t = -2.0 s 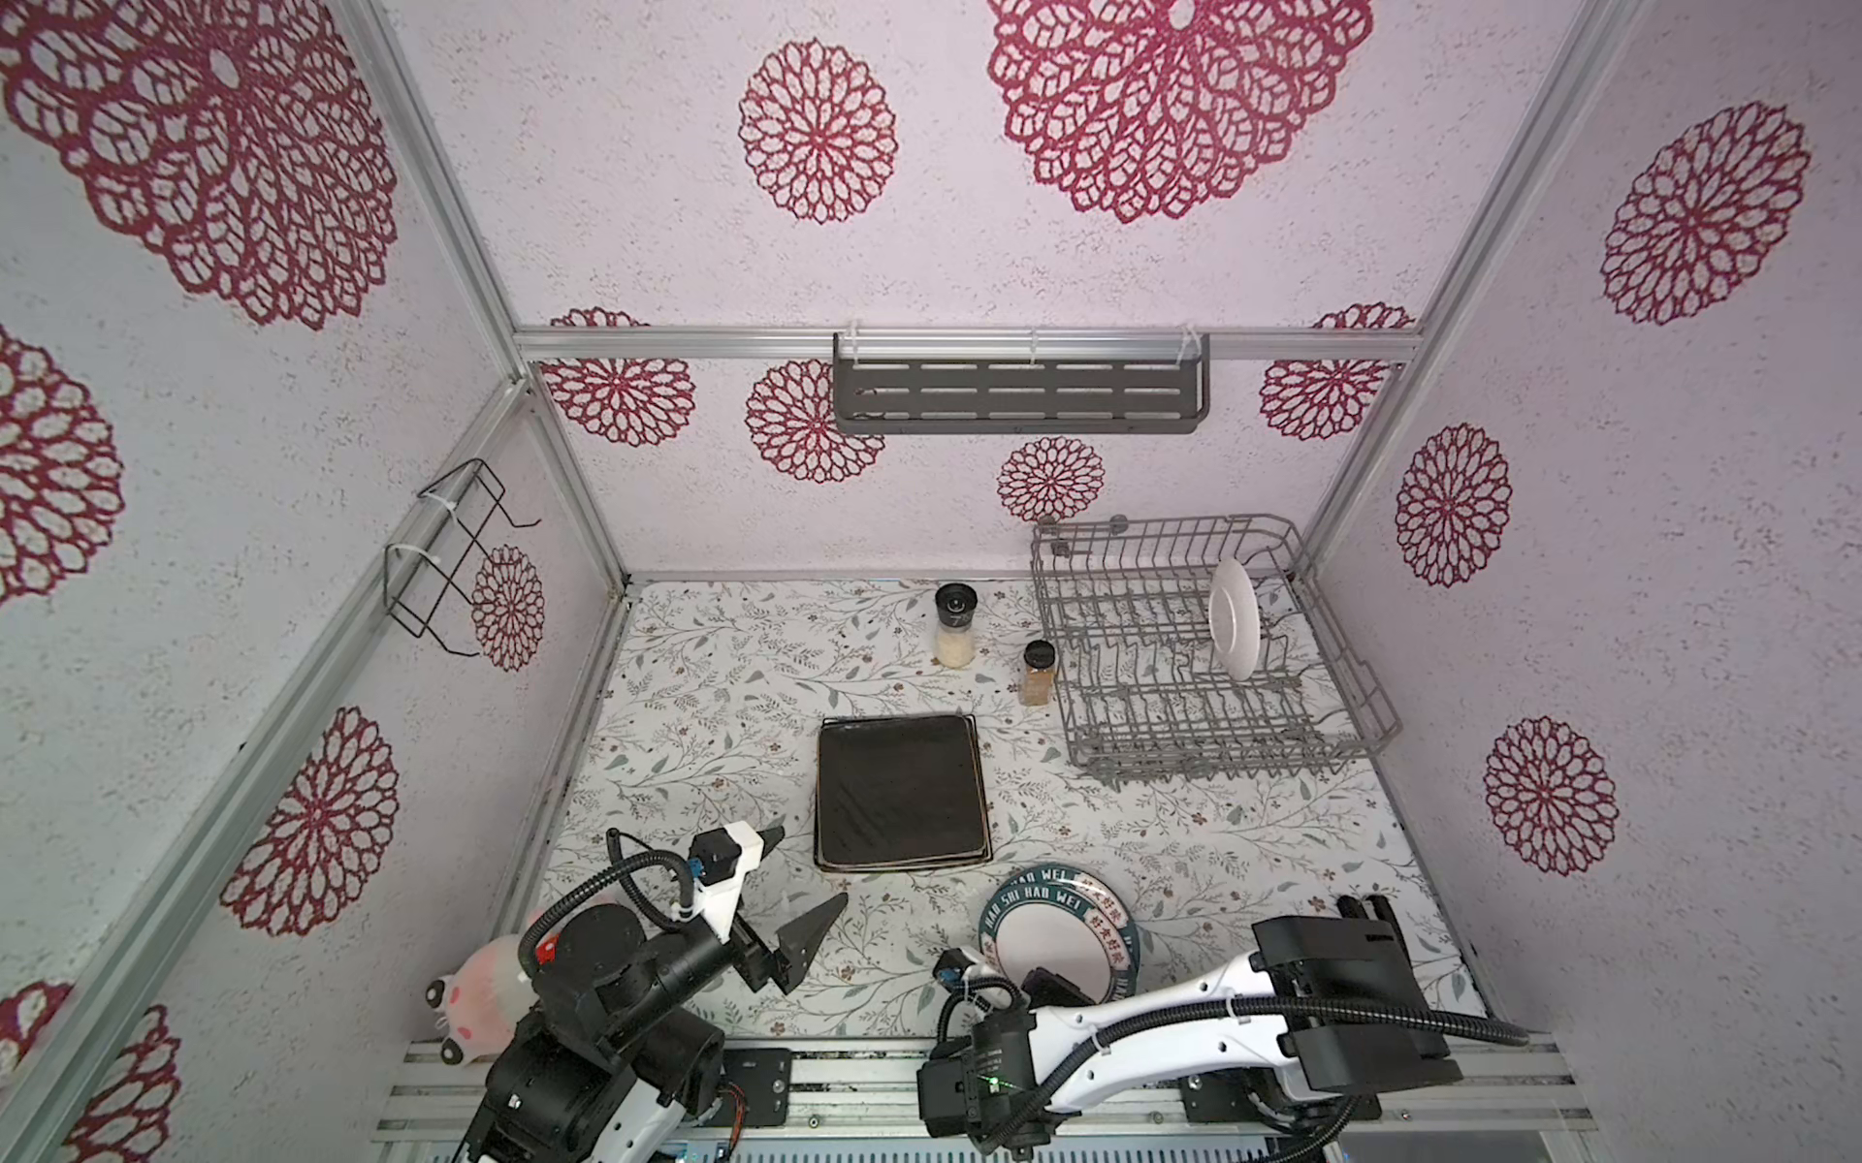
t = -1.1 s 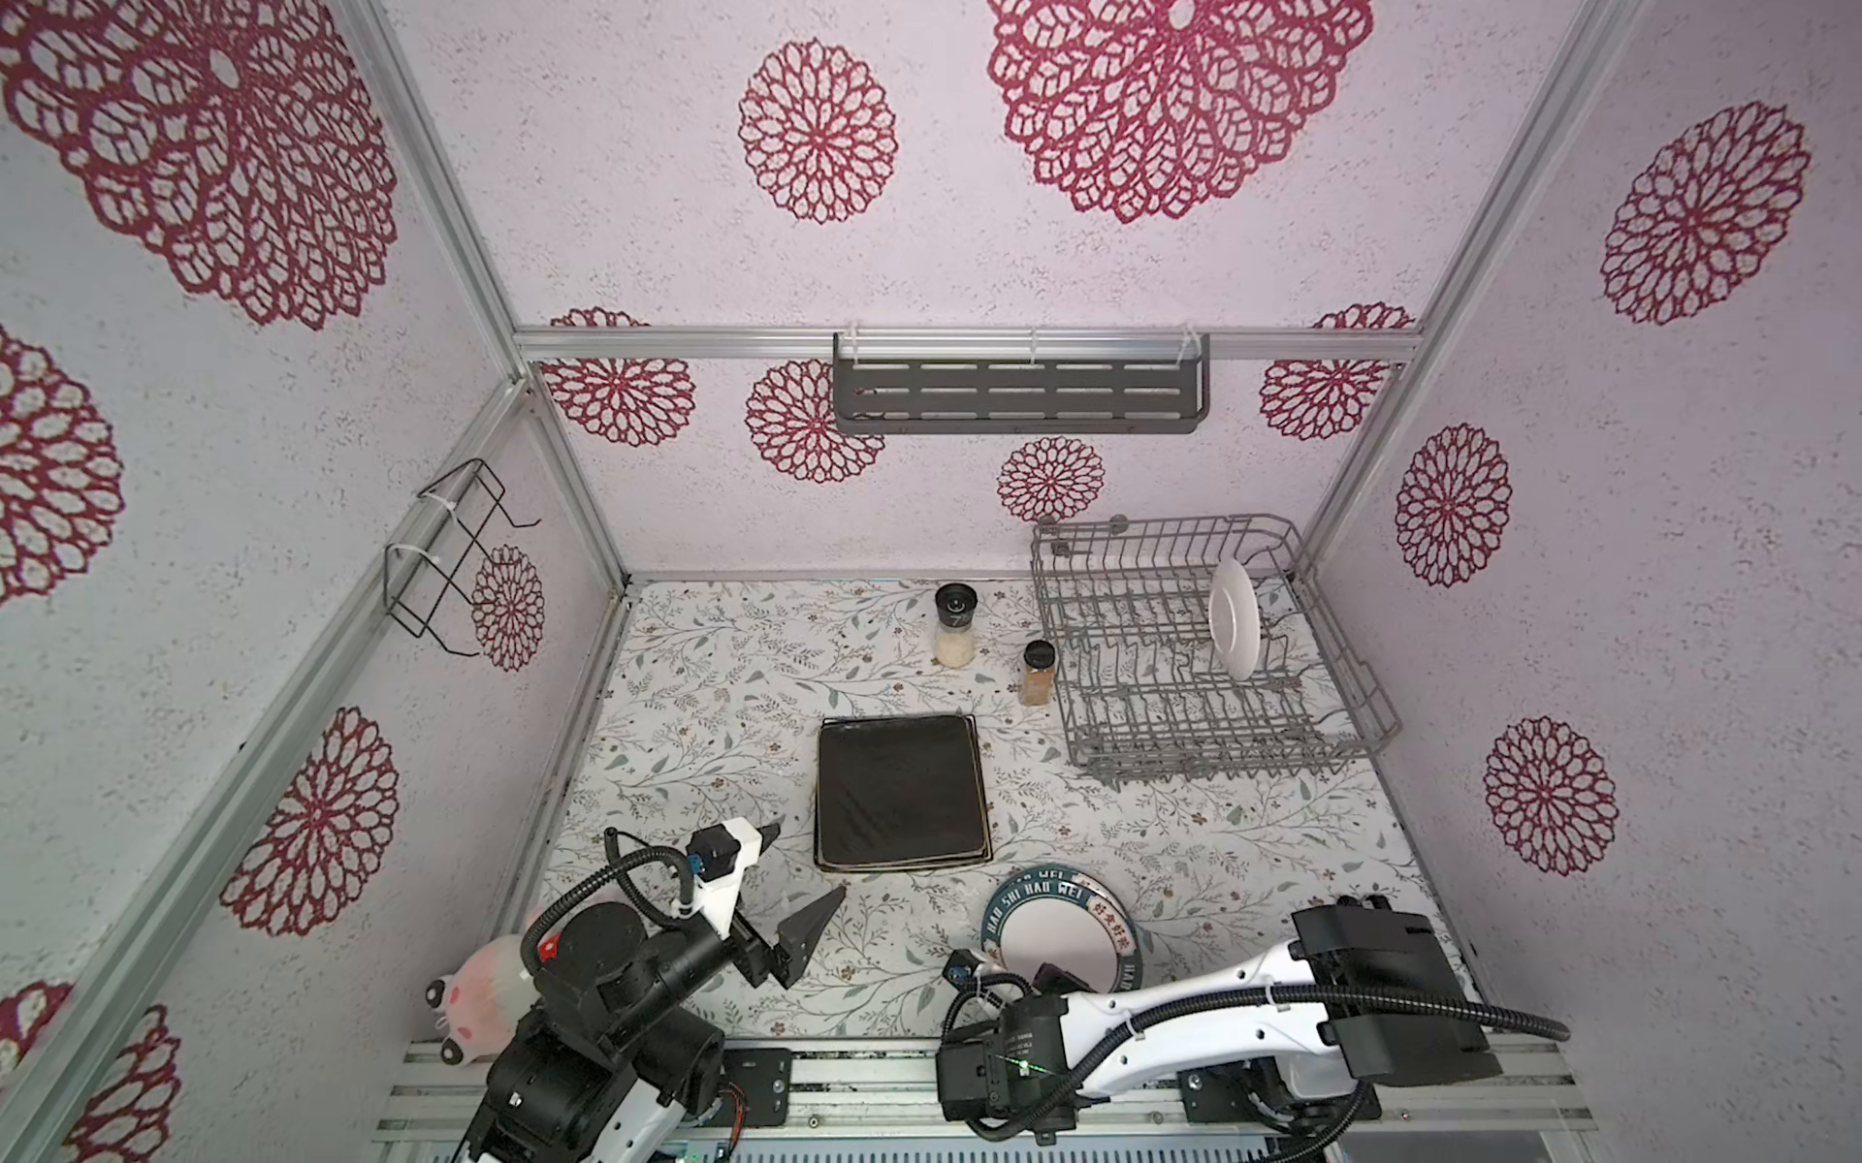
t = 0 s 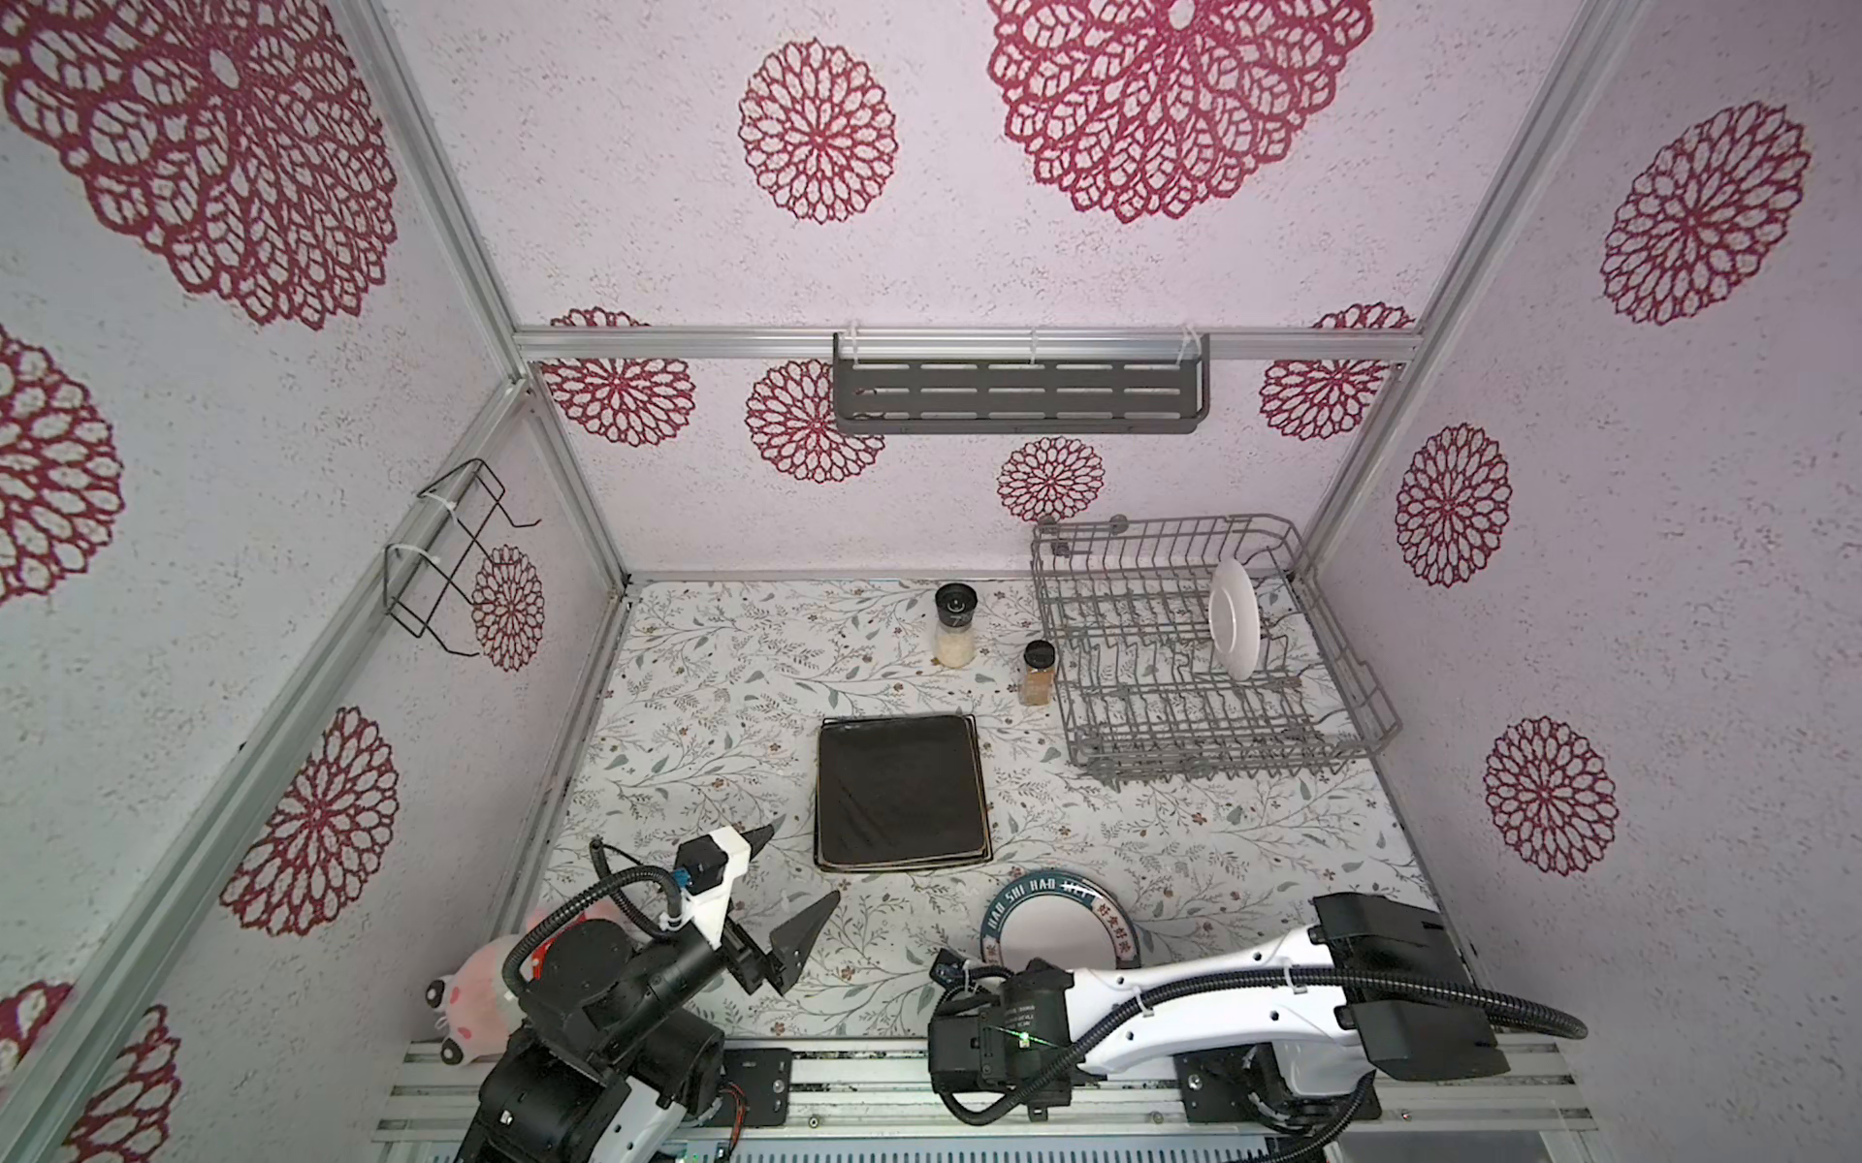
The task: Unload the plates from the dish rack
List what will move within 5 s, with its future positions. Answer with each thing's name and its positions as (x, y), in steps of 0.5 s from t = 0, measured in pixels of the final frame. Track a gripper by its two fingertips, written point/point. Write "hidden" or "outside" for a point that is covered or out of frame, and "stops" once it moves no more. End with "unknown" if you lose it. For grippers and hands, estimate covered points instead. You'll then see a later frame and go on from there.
robot's right gripper: (1037, 1023)/(1054, 984) (1042, 1027)/(1059, 986) (1039, 1027)/(1057, 984) (1037, 930)/(1068, 892) (1070, 803)/(1110, 777) (1162, 696)/(1220, 685) (1225, 639)/(1283, 643) (1243, 603)/(1291, 608) (1226, 606)/(1263, 609) (1225, 613)/(1244, 614) (1231, 614)/(1238, 614)

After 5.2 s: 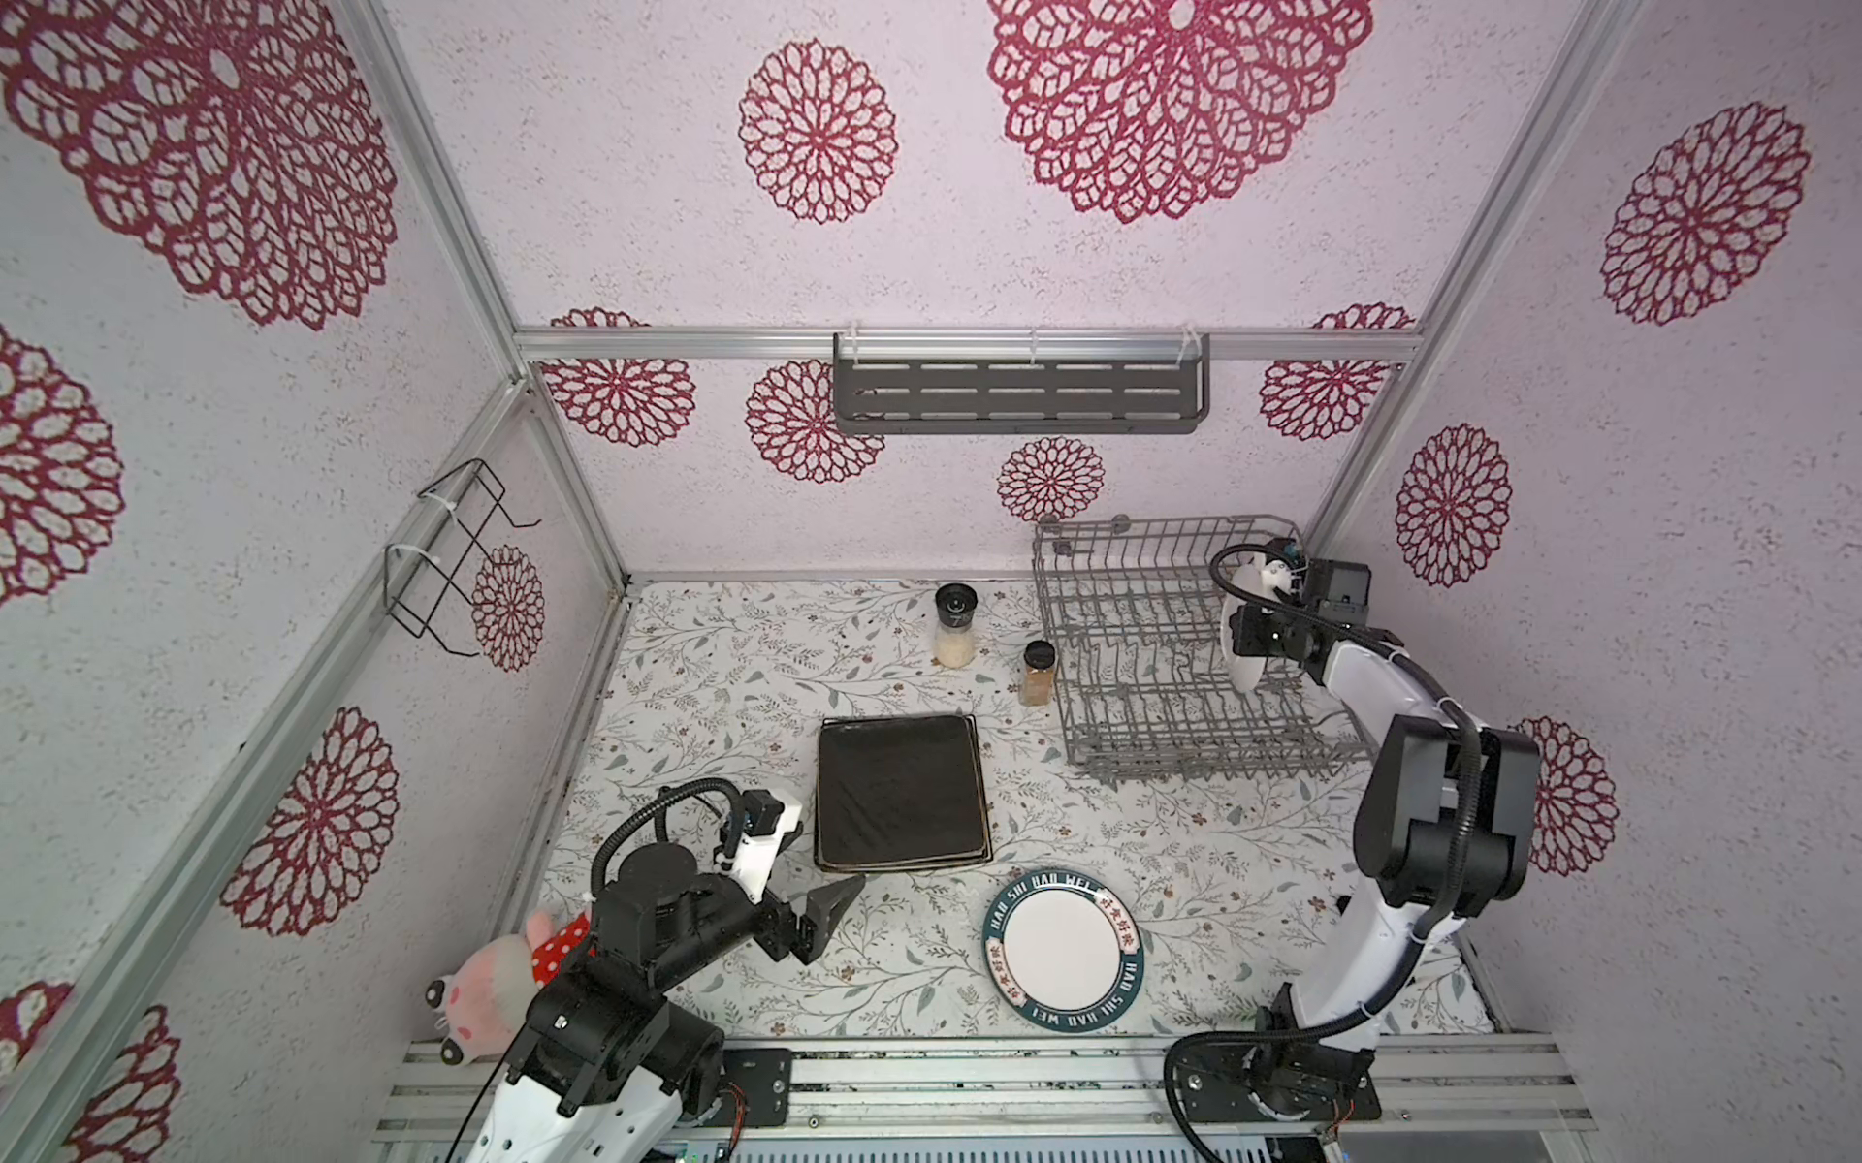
white plate with green lettered rim: (1242, 634) (1199, 615) (1120, 637) (1074, 692) (1038, 746) (1013, 779) (1011, 791) (1018, 796) (1024, 802) (1016, 810) (1020, 851)
robot's left gripper: (803, 828)/(862, 879) (723, 808)/(801, 845) (702, 764)/(785, 773) (797, 727)/(852, 706) (849, 757)/(884, 727) (914, 780)/(945, 760) (959, 785)/(977, 773) (977, 793)/(982, 788) (984, 793)/(989, 790) (981, 790)/(986, 787) (973, 829)/(979, 827)
robot's right gripper: (1234, 619)/(1242, 619) (1185, 602)/(1193, 600) (1107, 637)/(1116, 631) (1071, 726)/(1075, 717) (1025, 780)/(1026, 772) (1004, 813)/(1004, 805) (1001, 827)/(1002, 820) (1009, 828)/(1010, 821) (1013, 845)/(1018, 816) (1032, 899)/(1053, 819) (1082, 809)/(1159, 764)

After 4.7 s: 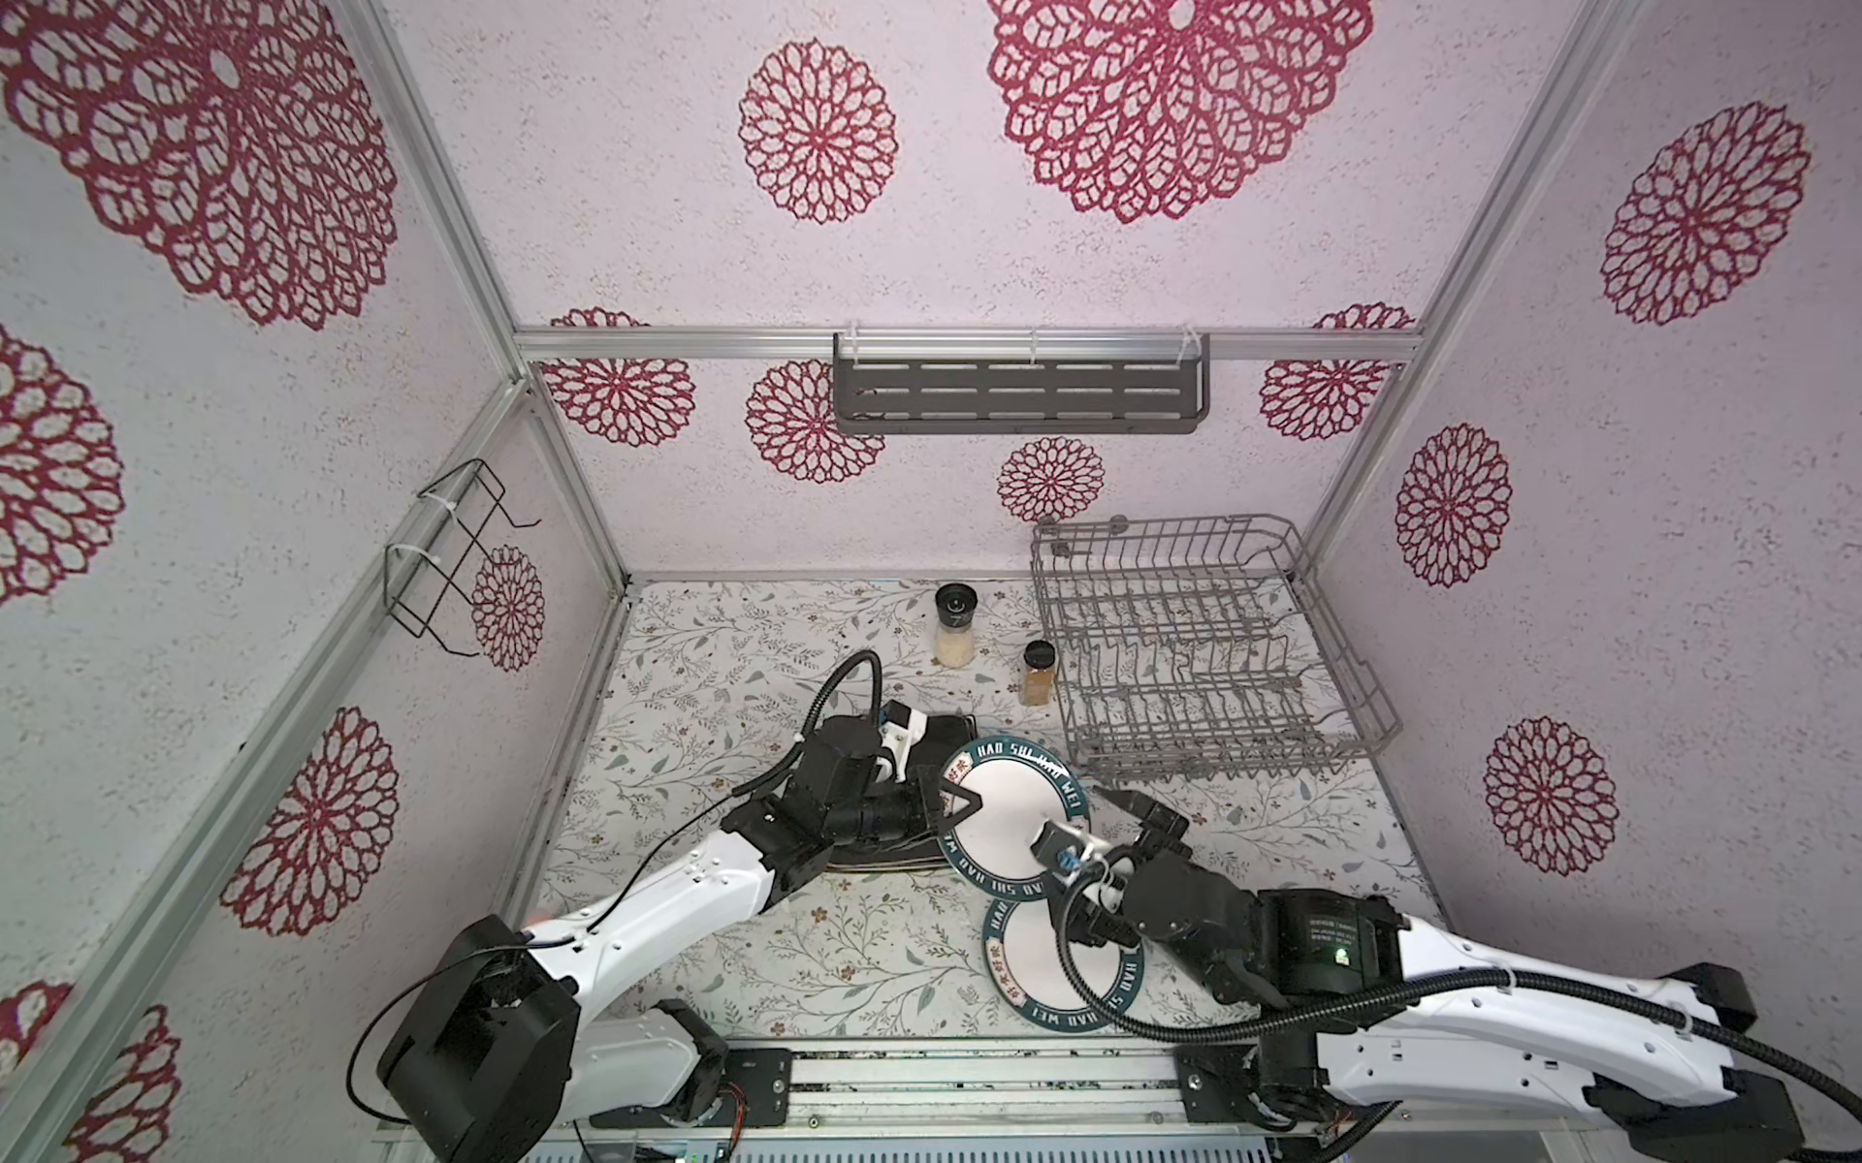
white plate with green lettered rim: (1012, 814) (1027, 884) (1044, 933) (1047, 951) (1044, 954) (1044, 955) (1042, 957) (1042, 959) (1045, 959) stops
robot's left gripper: (973, 803)/(978, 801) (990, 861)/(996, 860) (1008, 909)/(1015, 909) (1014, 922)/(1022, 922) (1003, 928)/(1025, 926) (995, 931)/(1023, 930) (985, 934)/(1018, 934) stops
robot's right gripper: (1046, 873)/(1096, 791) (1096, 815)/(1167, 789) (1118, 860)/(1160, 862) (1111, 889)/(1149, 894) stops

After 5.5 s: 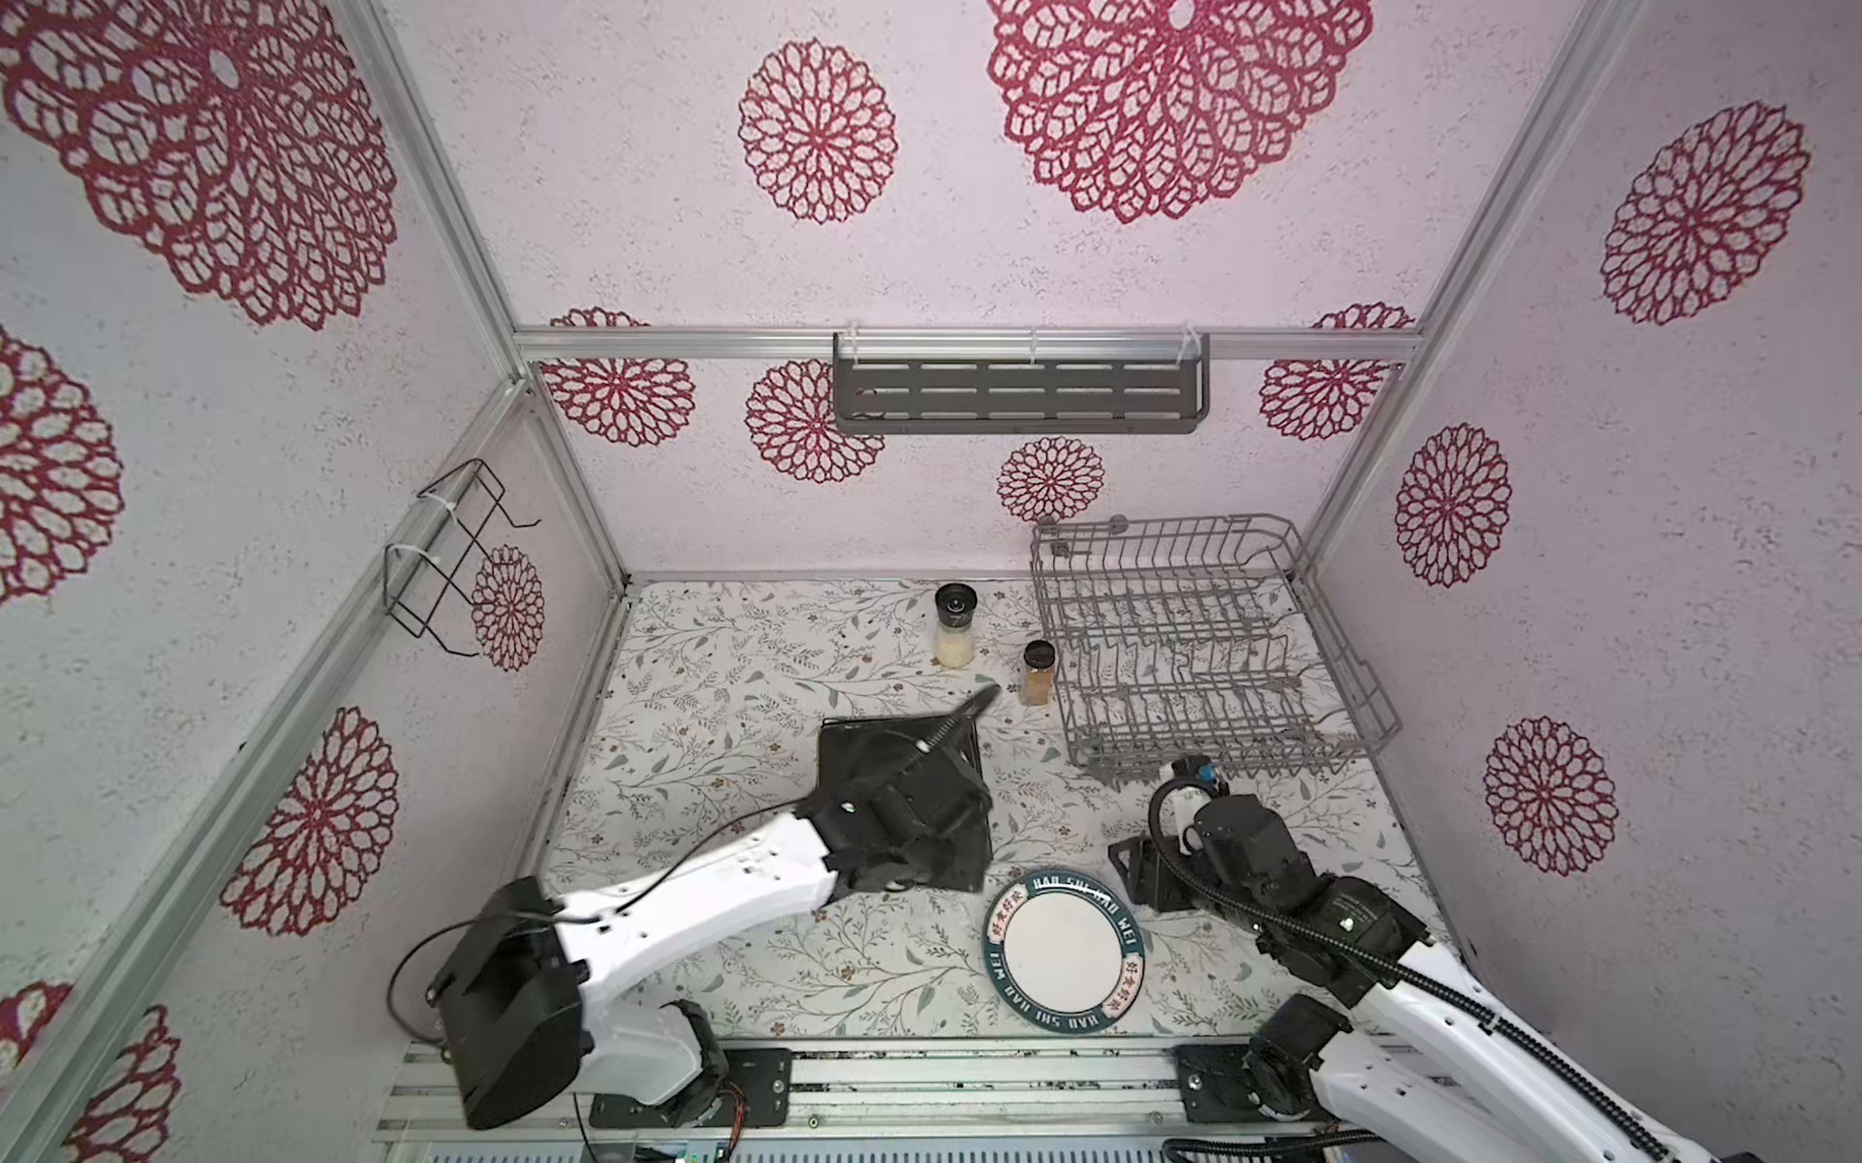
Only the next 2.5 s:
robot's left gripper: (936, 849)/(983, 853) (623, 765)/(710, 734) (623, 760)/(698, 735) (628, 724)/(702, 701) (629, 730)/(702, 707) unknown
robot's right gripper: (1111, 851)/(1163, 848) (1171, 744)/(1253, 746) (1206, 773)/(1285, 785) (1199, 760)/(1276, 768) (1200, 760)/(1277, 769) unknown

